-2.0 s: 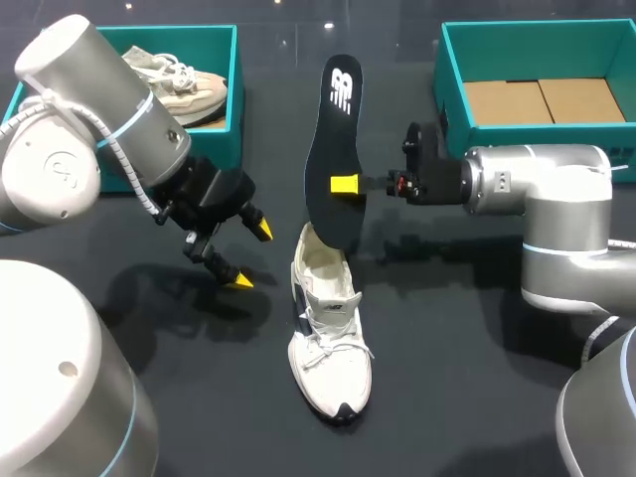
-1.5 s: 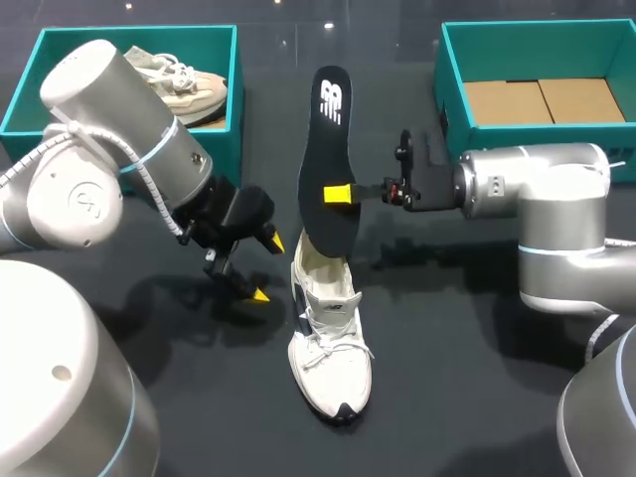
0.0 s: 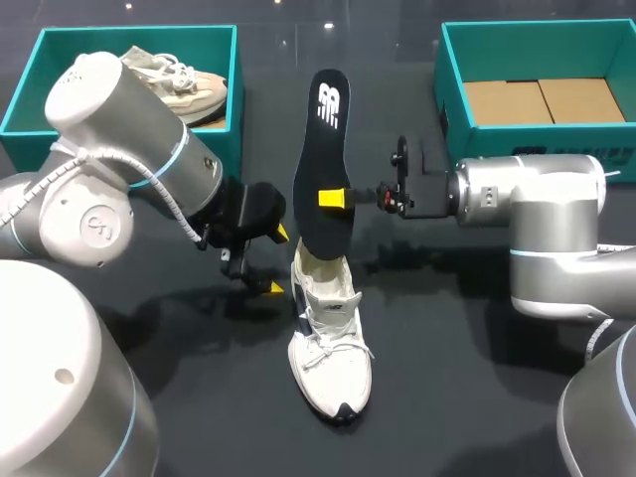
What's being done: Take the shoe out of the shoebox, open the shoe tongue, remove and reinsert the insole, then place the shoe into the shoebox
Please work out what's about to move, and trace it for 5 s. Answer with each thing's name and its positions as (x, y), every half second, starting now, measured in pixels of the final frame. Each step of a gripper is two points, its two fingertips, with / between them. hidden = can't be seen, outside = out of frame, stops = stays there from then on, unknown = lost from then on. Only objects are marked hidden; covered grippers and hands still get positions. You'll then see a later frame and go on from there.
black insole: (324, 170) (320, 168) (326, 176) (323, 183) (320, 188) (320, 199) (321, 211) (322, 221) (321, 227) (320, 232) (318, 236)
robot's right gripper: (318, 198)/(318, 198) (313, 195)/(313, 195) (319, 206)/(319, 205) (315, 212)/(315, 211) (313, 217)/(313, 215) (313, 226)/(313, 225) (314, 239)/(314, 237) (317, 258)/(317, 257) (315, 274)/(315, 273) (313, 275)/(312, 273) (312, 270)/(311, 267)

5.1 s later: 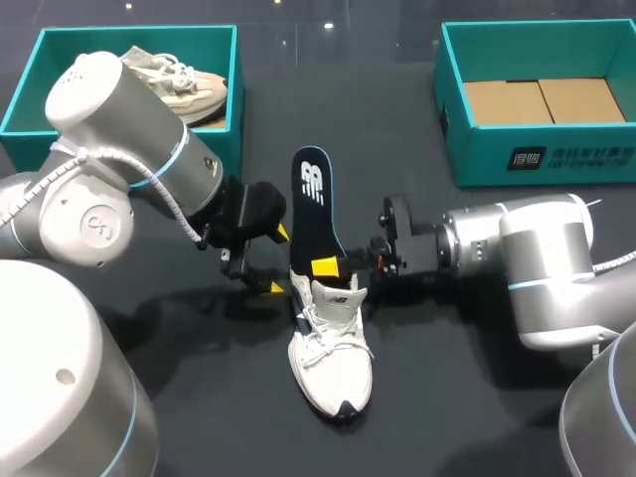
black insole: (318, 236) (318, 235) (318, 233) (321, 233) (323, 251) (325, 269) (325, 273) (323, 273) (324, 272) (327, 283) (330, 297)
robot's right gripper: (311, 269)/(311, 265) (309, 256)/(308, 252) (308, 241)/(307, 237) (311, 231)/(310, 231) (315, 248)/(314, 247) (314, 269)/(314, 268) (313, 276)/(312, 275) (308, 265)/(306, 261) (307, 243)/(305, 239) (310, 241)/(309, 240) (313, 264)/(313, 264)

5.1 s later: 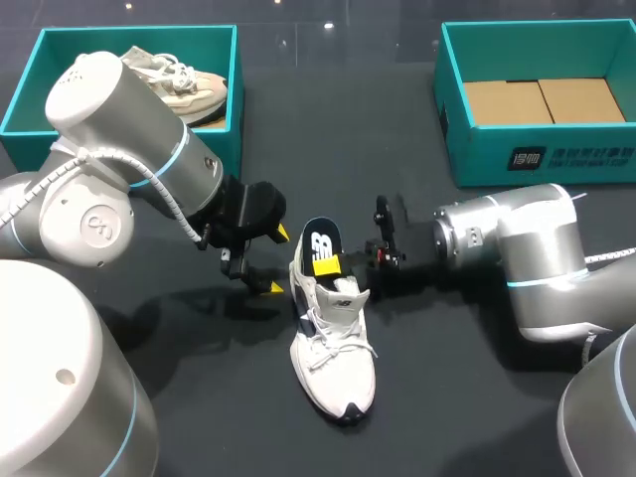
black insole: (331, 300) (328, 302) (329, 302) (330, 307) (331, 310) (332, 313) (333, 316) stops
robot's left gripper: (282, 245)/(278, 290) (282, 245)/(278, 290) (282, 245)/(278, 290) (282, 245)/(278, 290) (282, 245)/(278, 290) (282, 245)/(278, 290) (282, 245)/(278, 290) (282, 245)/(278, 290) (282, 245)/(278, 290) (279, 241)/(274, 287) (268, 238)/(260, 284)
robot's right gripper: (313, 269)/(313, 269) (310, 274)/(309, 272) (306, 256)/(305, 252) (306, 244)/(306, 243) (309, 265)/(309, 265) (307, 266)/(310, 262) (305, 245)/(307, 242) (310, 256)/(310, 256) (310, 260)/(313, 257) (307, 244)/(316, 236) (318, 236)/(329, 228)

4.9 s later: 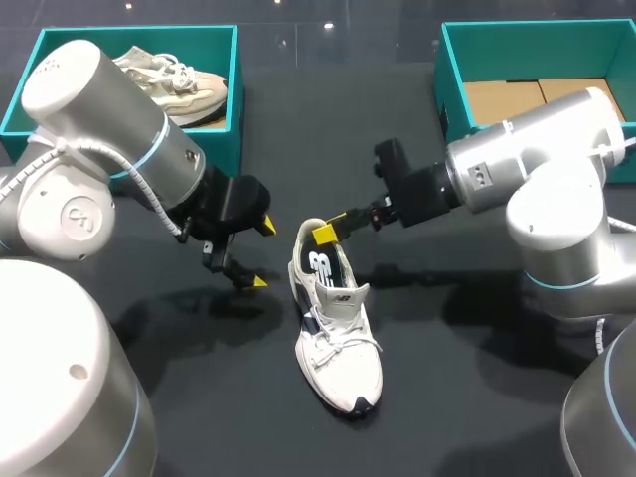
robot's left gripper: (269, 238)/(262, 284) (247, 230)/(234, 275) (218, 216)/(200, 261) (185, 191)/(157, 233) (135, 161)/(98, 202) stops
robot's right gripper: (314, 238)/(326, 230) (339, 221)/(352, 216) (354, 199)/(372, 198) (356, 190)/(367, 190) (325, 205)/(326, 205) (321, 209)/(321, 209) (294, 237)/(294, 237) (304, 242)/(304, 242) (333, 253)/(333, 252) (330, 260)/(330, 260) (328, 268)/(328, 268)

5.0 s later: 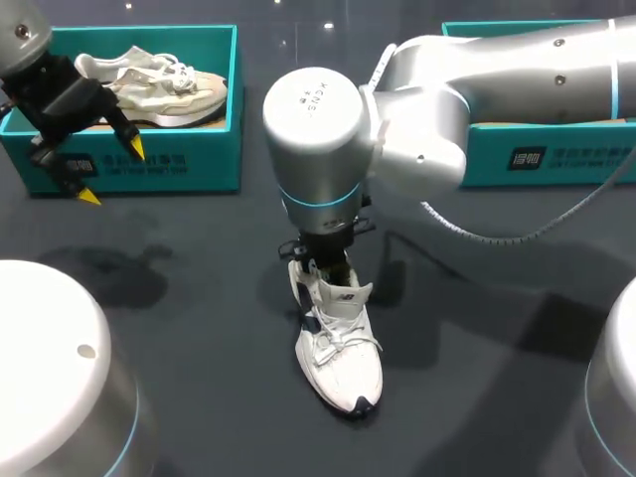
robot's right gripper: (328, 268)/(328, 268) (313, 257)/(313, 256) (315, 272)/(315, 272) (317, 278)/(317, 278) (321, 288)/(321, 288) (329, 285)/(329, 285) (325, 287)/(336, 283) (305, 293)/(355, 278) (305, 295)/(359, 280) (308, 300)/(363, 286) (313, 314)/(372, 303)

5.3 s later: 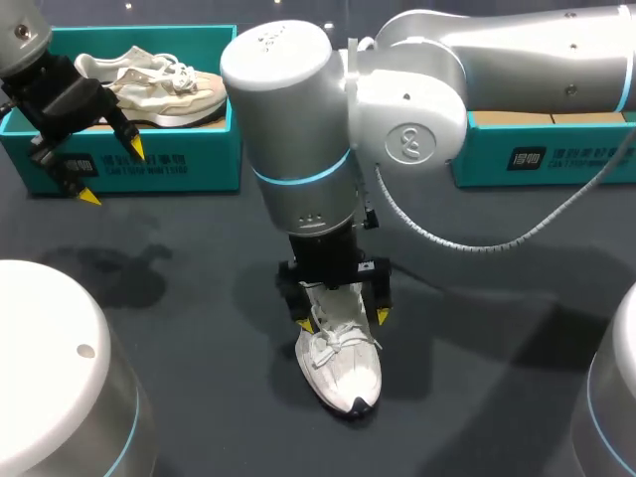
robot's right gripper: (314, 328)/(374, 320) (317, 347)/(381, 336) (328, 334)/(357, 329) (318, 320)/(341, 315) (319, 305)/(340, 300) (327, 308)/(348, 304) (331, 301)/(345, 297) (333, 296)/(347, 292) (330, 293)/(342, 289) (322, 265)/(338, 256) (298, 239)/(322, 208)

